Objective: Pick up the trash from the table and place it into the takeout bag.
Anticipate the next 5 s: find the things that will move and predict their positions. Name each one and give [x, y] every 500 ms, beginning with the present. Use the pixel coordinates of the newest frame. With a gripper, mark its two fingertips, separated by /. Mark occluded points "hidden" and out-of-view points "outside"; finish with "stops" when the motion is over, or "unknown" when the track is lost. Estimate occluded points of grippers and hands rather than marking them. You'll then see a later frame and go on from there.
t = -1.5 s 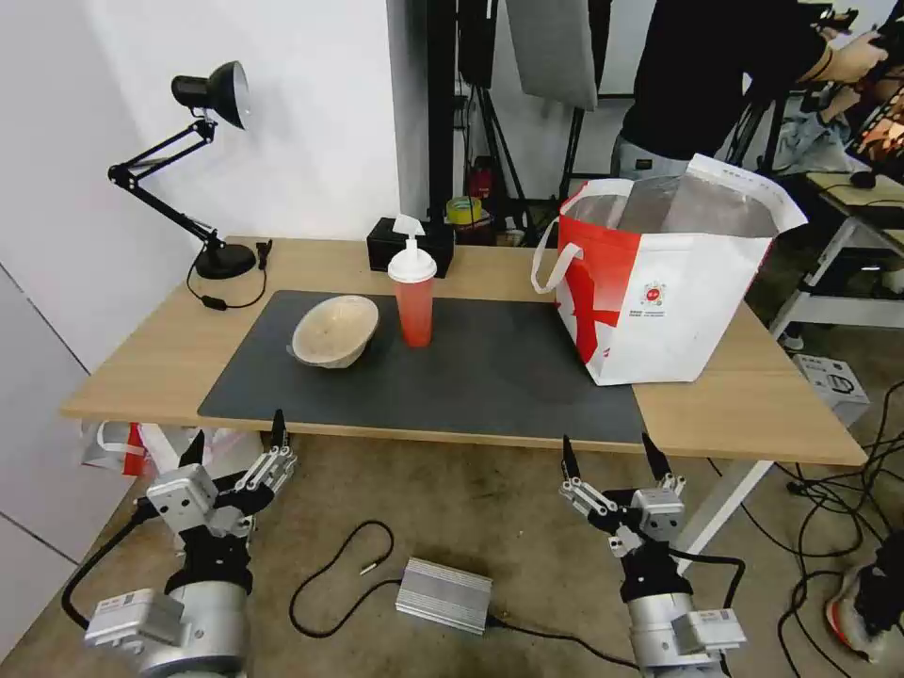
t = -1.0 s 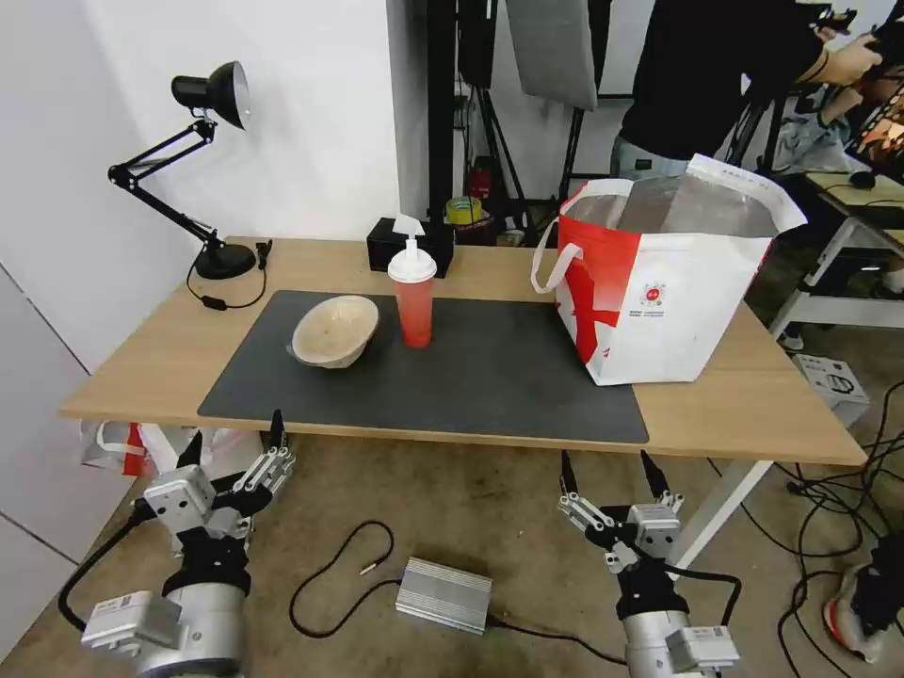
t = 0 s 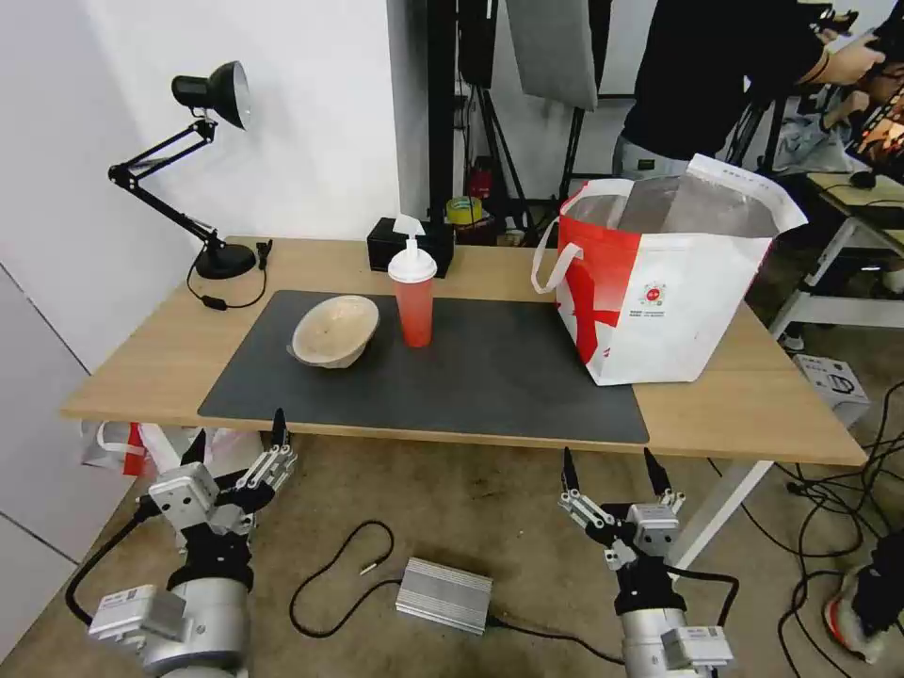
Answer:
robot's right gripper: [645, 455]/[569, 455] [644, 447]/[567, 448] [615, 409]/[539, 422] [579, 365]/[505, 395] [569, 341]/[498, 372] [542, 335]/[477, 364] [507, 316]/[445, 343] [484, 310]/[424, 331] [463, 306]/[405, 325] [456, 289]/[398, 305] [452, 285]/[395, 298]

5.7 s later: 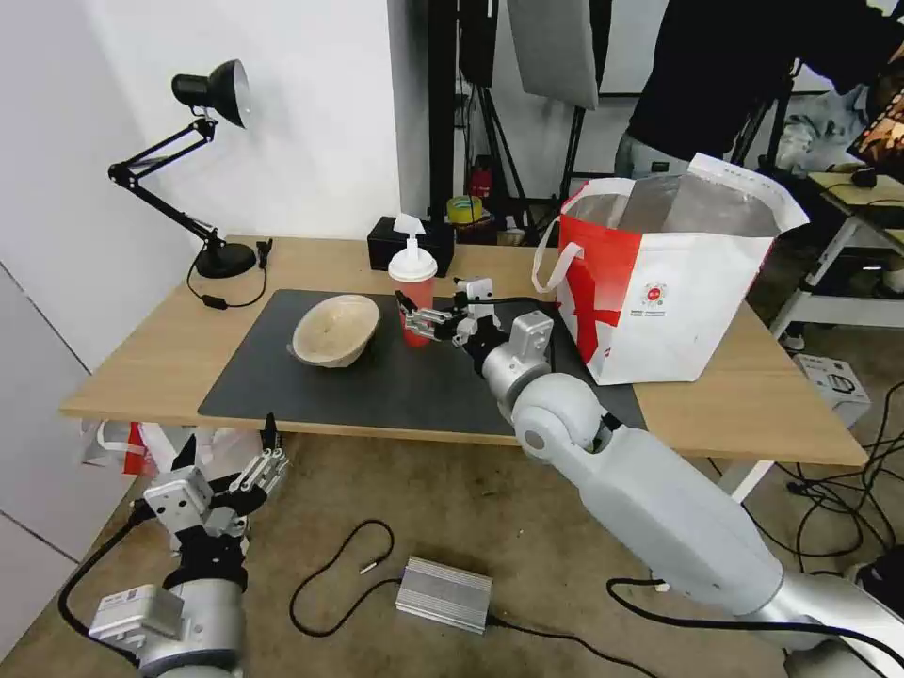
robot's right gripper: [455, 280]/[399, 294] [454, 286]/[400, 297] [458, 287]/[405, 296] [454, 292]/[402, 300] [451, 290]/[400, 298] [450, 285]/[400, 293] [449, 276]/[399, 284] [447, 271]/[399, 279] [441, 279]/[393, 288] [439, 283]/[392, 292] [437, 287]/[391, 297]

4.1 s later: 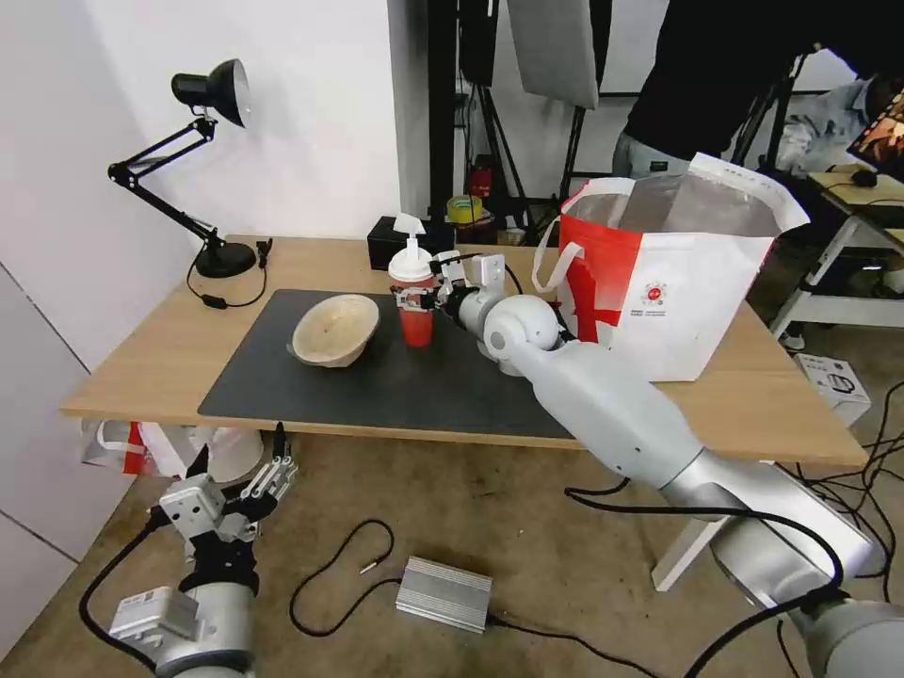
red cup with white lid: [414, 294] [414, 294] [414, 294] [414, 294] [414, 294] [414, 294] [415, 291] [420, 286] [432, 268] [442, 253] [451, 238]
robot's right gripper: [439, 281]/[392, 289] [440, 284]/[393, 293] [435, 288]/[389, 298] [436, 290]/[390, 299] [429, 290]/[384, 300] [434, 289]/[390, 298] [418, 290]/[396, 294] [416, 288]/[414, 289] [421, 275]/[418, 276] [439, 258]/[436, 259] [440, 243]/[438, 243]

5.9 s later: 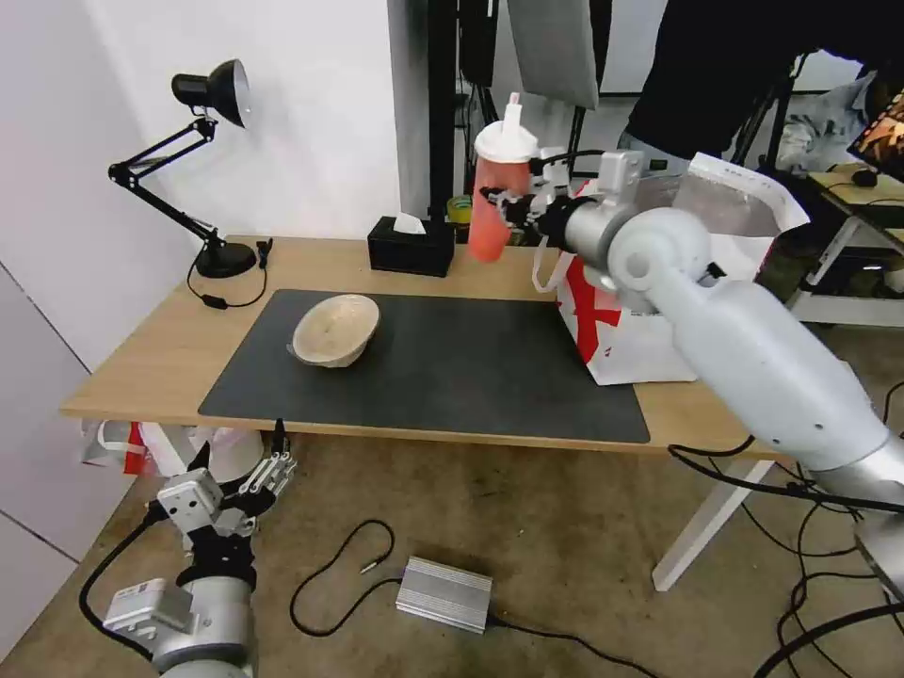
red cup with white lid: [500, 184] [544, 161] [599, 137] [641, 123] [662, 138] [665, 157] [656, 180] [620, 206] [602, 224] [602, 241] [602, 247]
robot's right gripper: [488, 189]/[485, 190] [532, 164]/[529, 165] [580, 145]/[577, 145] [623, 130]/[620, 130] [649, 143]/[646, 143] [651, 163]/[649, 162] [659, 170]/[637, 168] [674, 173]/[624, 169] [677, 173]/[622, 171] [686, 171]/[629, 172] [697, 159]/[638, 158]

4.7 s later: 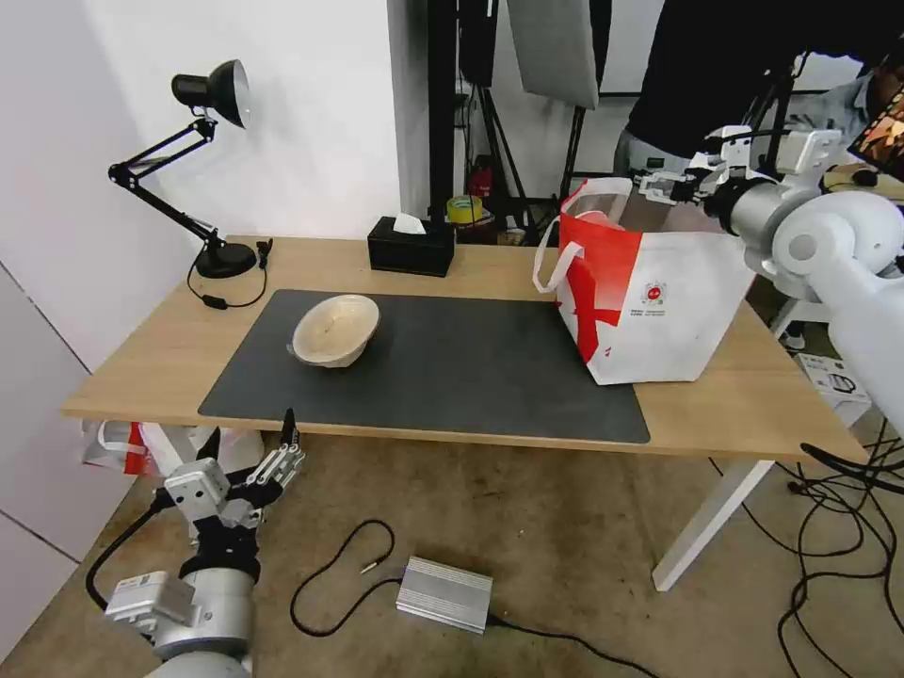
robot's left gripper: [216, 435]/[291, 413] [215, 437]/[290, 414] [212, 436]/[288, 413] [213, 437]/[288, 414] [205, 440]/[282, 415] stops
robot's right gripper: [688, 170]/[631, 171] [707, 155]/[644, 153] [718, 167]/[648, 166] [726, 199]/[649, 199] [731, 236]/[648, 235] [683, 290]/[604, 290] [690, 323]/[606, 321] [698, 374]/[612, 367] [692, 408]/[608, 398] [685, 423]/[602, 414] [676, 438]/[594, 431]

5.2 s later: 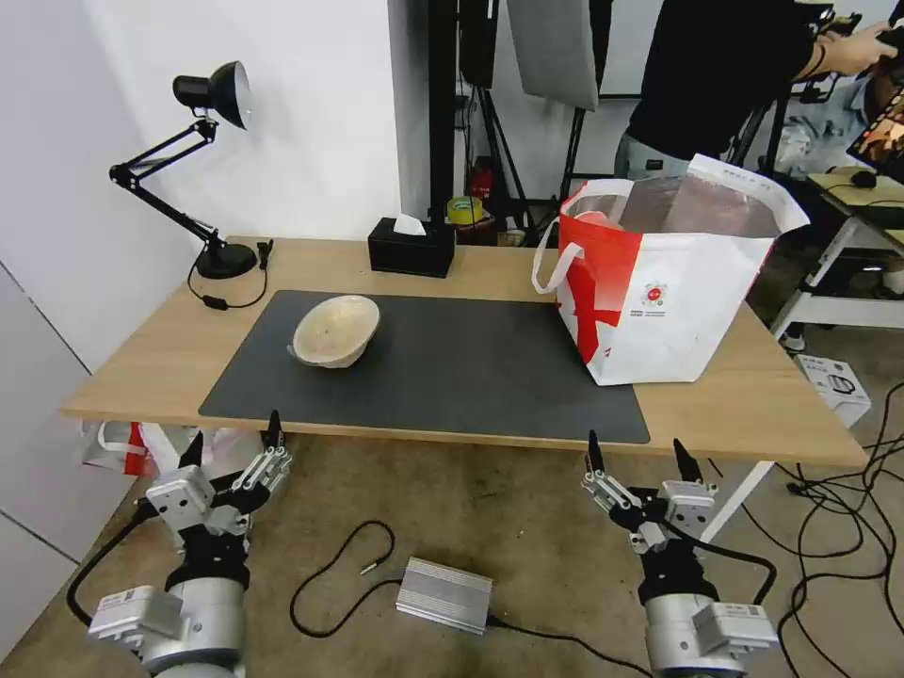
robot's left gripper: [199, 440]/[276, 415] [197, 440]/[274, 414] [198, 438]/[275, 413] [187, 413]/[258, 380] [213, 410]/[268, 370] [246, 401]/[284, 352] [259, 394]/[290, 343] [272, 379]/[298, 328] [276, 374]/[299, 321] [281, 377]/[303, 325] [287, 375]/[309, 325]

